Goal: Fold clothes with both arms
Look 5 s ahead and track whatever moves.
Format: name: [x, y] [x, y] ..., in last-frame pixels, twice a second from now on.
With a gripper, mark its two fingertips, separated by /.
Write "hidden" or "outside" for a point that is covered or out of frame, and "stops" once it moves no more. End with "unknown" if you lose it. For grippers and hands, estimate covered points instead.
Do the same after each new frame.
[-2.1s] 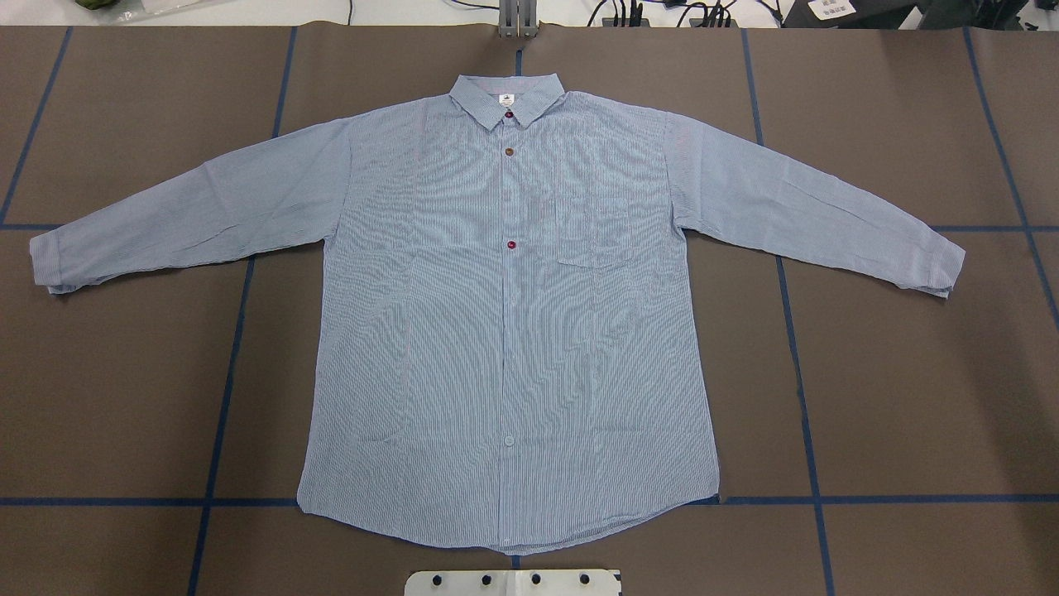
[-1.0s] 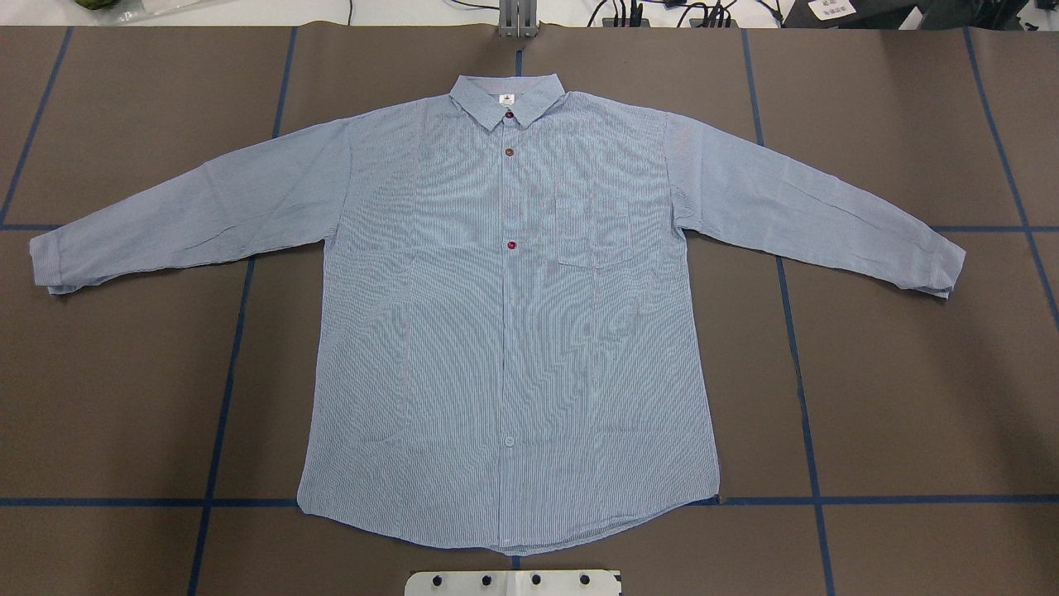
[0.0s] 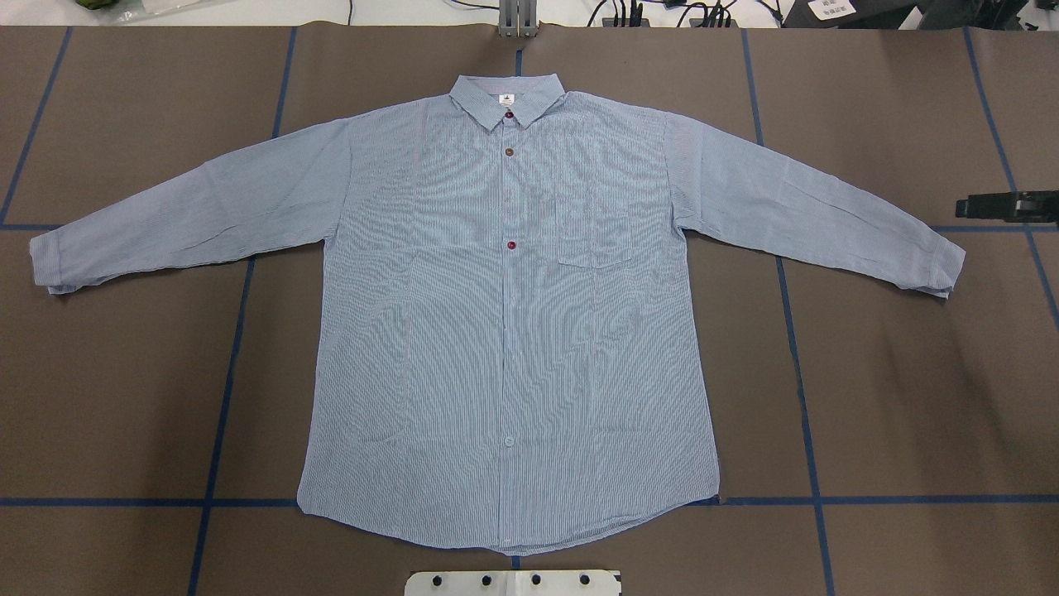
light blue striped shirt: [503, 301] [503, 301] [503, 301] [503, 301] [503, 301] [503, 301] [503, 301] [496, 302] [485, 304] [477, 305] [470, 308]
robot's right gripper: [964, 209]/[1026, 211] [959, 247]/[1003, 261] [953, 269]/[988, 280] [936, 279]/[968, 288] [930, 282]/[960, 289] [931, 284]/[956, 290] [945, 288]/[945, 288] [943, 254]/[943, 254] [803, 153]/[803, 153] [606, 115]/[606, 115] [497, 124]/[497, 124]

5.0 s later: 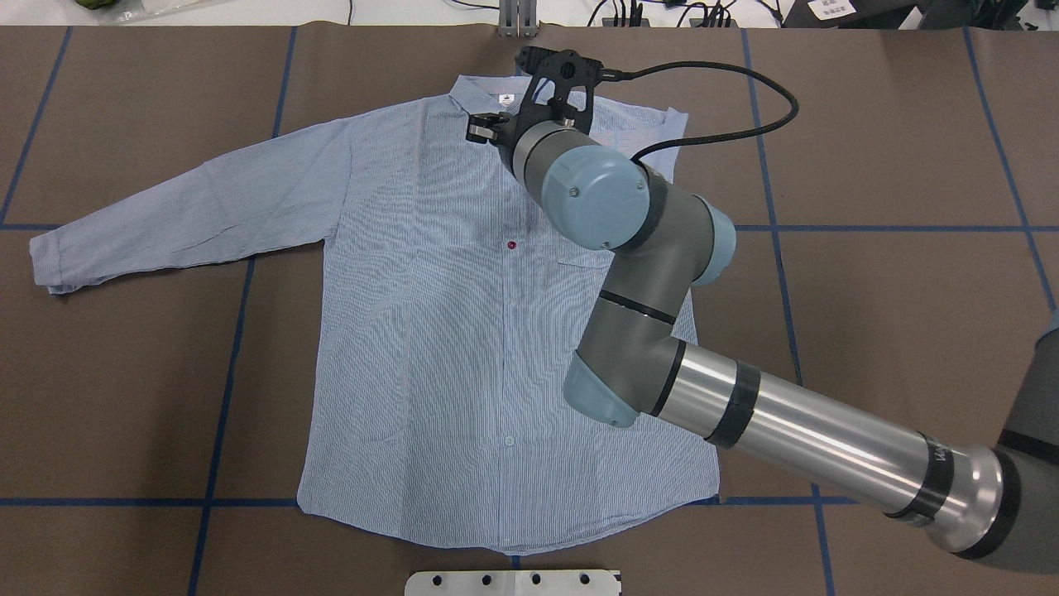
robot's left gripper: outside outside outside outside outside outside outside outside outside/[25, 244] [24, 266]/[60, 264] [43, 269]/[78, 267]
robot's right gripper: [503, 121]/[503, 121] [459, 156]/[459, 156] [432, 173]/[432, 173] [406, 176]/[406, 176] [371, 175]/[411, 183] [385, 126]/[453, 144] [544, 75]/[615, 87] [816, 72]/[888, 68] [973, 104]/[1045, 95] [994, 108]/outside [995, 107]/outside

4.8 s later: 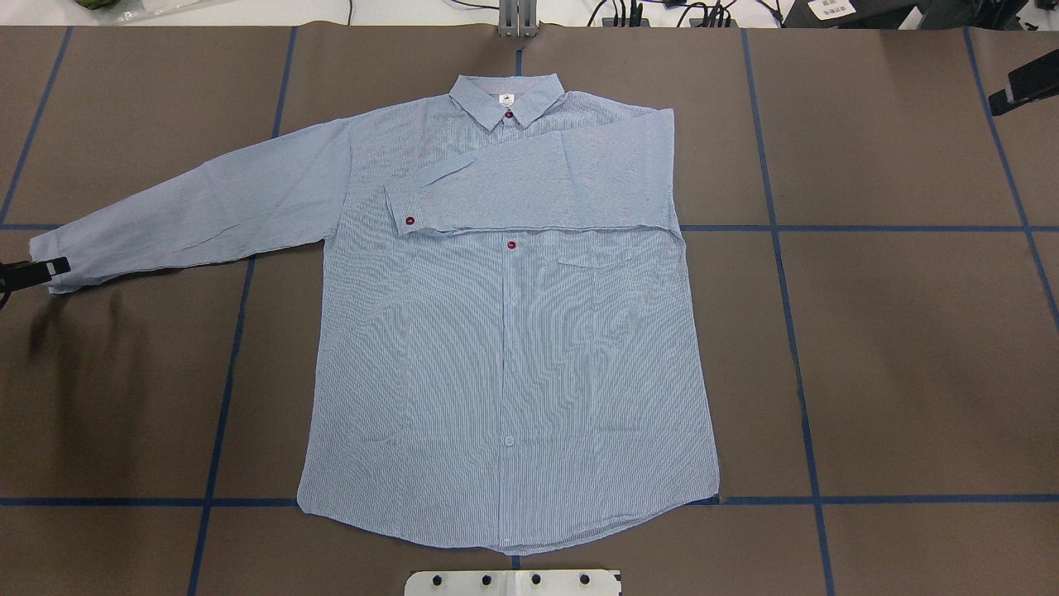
light blue striped shirt: [470, 308] [470, 308] [470, 308] [470, 308] [474, 308] [491, 311] [499, 313] [504, 316] stops
robot's left gripper: [40, 268]/[75, 265] [40, 274]/[75, 272] [38, 276]/[72, 274] [59, 272]/[62, 272] [99, 235]/[99, 235] [247, 175]/[247, 175] [456, 183]/[456, 183] [546, 184]/[547, 185] [584, 223]/[584, 223] [602, 251]/[634, 258] [534, 260]/[588, 280]
robot's right gripper: [994, 107]/outside [995, 107]/outside [995, 107]/outside [995, 107]/outside [995, 108]/outside [998, 112]/outside [999, 114]/outside [999, 115]/outside [999, 116]/outside [992, 111]/outside [885, 137]/[953, 145]

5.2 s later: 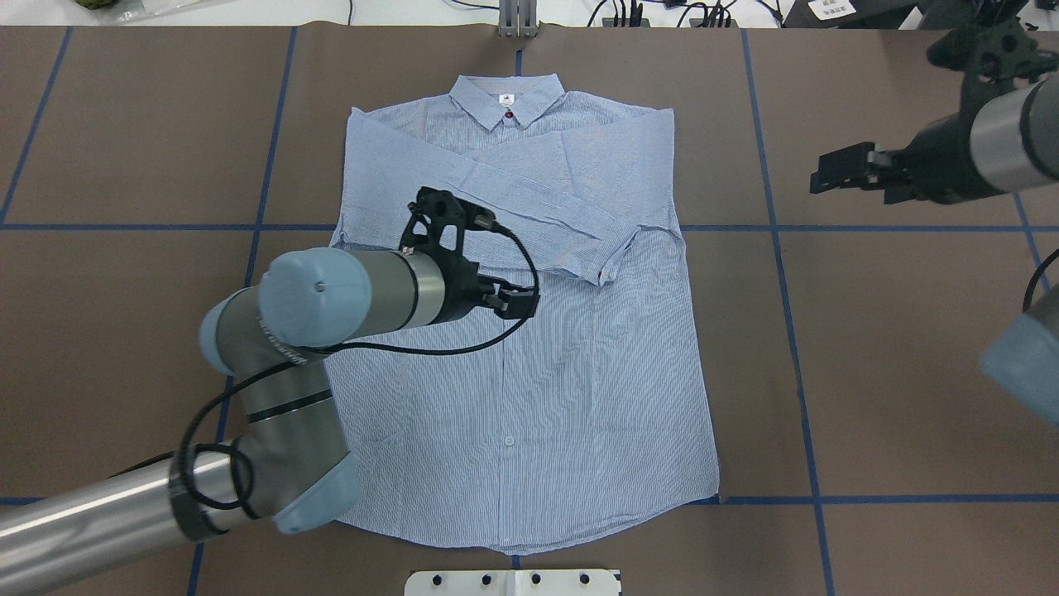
robot's left gripper: [485, 269]/[539, 293] [343, 306]/[400, 331] [292, 388]/[352, 397] [283, 459]/[340, 462] [297, 476]/[328, 475] [296, 487]/[326, 486] [298, 498]/[324, 498] [311, 503]/[314, 503] [319, 503]/[320, 503] [326, 498]/[326, 498] [326, 486]/[326, 486]
robot's right gripper: [816, 185]/[884, 194] [722, 322]/[791, 333] [701, 369]/[770, 379] [700, 371]/[769, 381] [698, 373]/[767, 383] [697, 374]/[766, 384] [697, 376]/[766, 385] [697, 378]/[766, 387] [707, 384]/[776, 393] [727, 419]/[792, 430] [723, 465]/[762, 472]

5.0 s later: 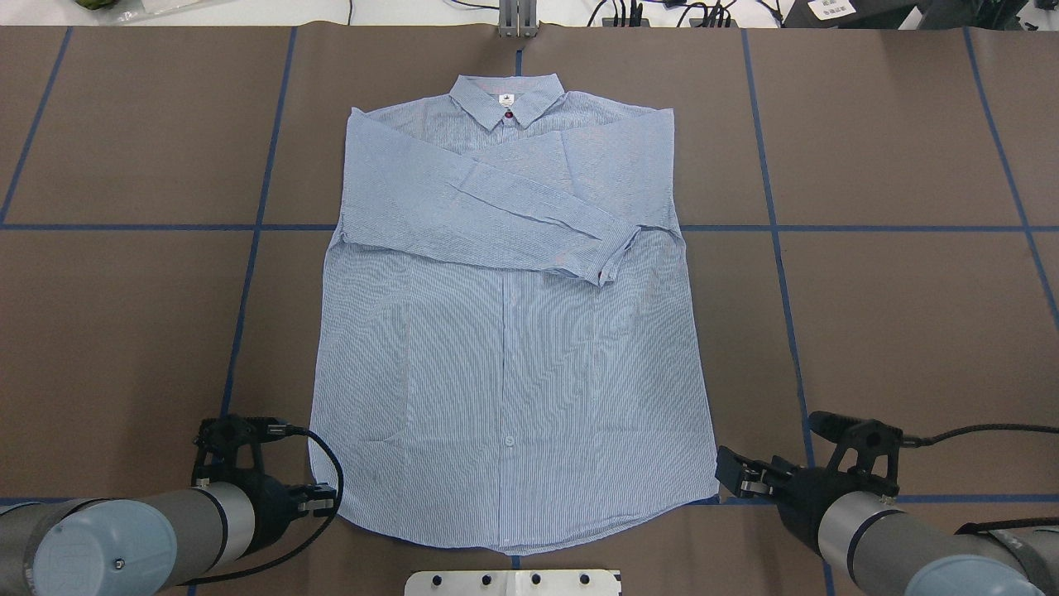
light blue striped shirt: [510, 320] [510, 320] [510, 320] [510, 320] [511, 321] [518, 333] [515, 365] [514, 386] [521, 323] [512, 281] [513, 280]
robot's left gripper: [326, 487]/[326, 487] [326, 480]/[327, 480] [326, 479]/[327, 479] [326, 479]/[327, 479] [330, 479]/[331, 479] [332, 496]/[333, 496] [270, 549]/[271, 549] [294, 451]/[295, 451] [326, 276]/[326, 275] [322, 189]/[323, 189] [356, 186]/[357, 186]
robot's right gripper: [722, 463]/[764, 470] [707, 475]/[731, 478] [705, 479]/[728, 482] [706, 484]/[718, 485] [708, 485]/[709, 485] [734, 486]/[735, 486] [777, 480]/[778, 480] [759, 379]/[760, 379] [744, 228]/[745, 228] [681, 181]/[682, 182] [681, 171]/[682, 171]

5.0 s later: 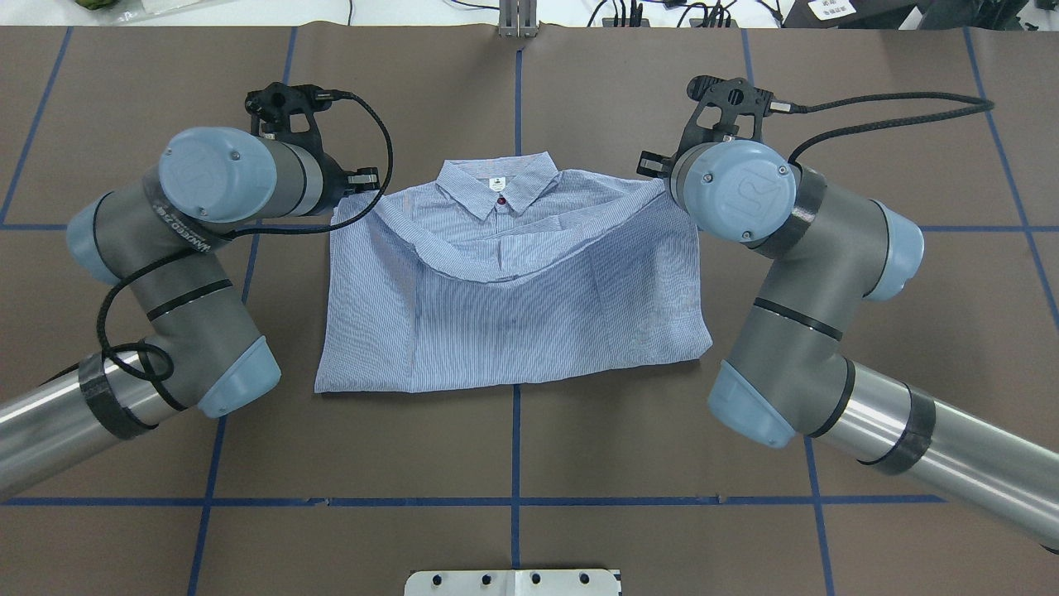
robot's left gripper: [354, 186]/[355, 186] [352, 179]/[352, 179] [349, 175]/[350, 175] [347, 180]/[347, 180] [347, 181]/[349, 181] [322, 195]/[371, 206] [308, 289]/[361, 297] [306, 347]/[356, 353] [327, 365]/[355, 368] [325, 368]/[346, 370] [313, 363]/[313, 363]
robot's right gripper: [679, 173]/[680, 173] [692, 167]/[693, 167] [670, 154]/[671, 155] [680, 152]/[681, 152] [677, 155]/[686, 156] [644, 150]/[695, 158] [645, 161]/[706, 171] [642, 163]/[703, 173] stops

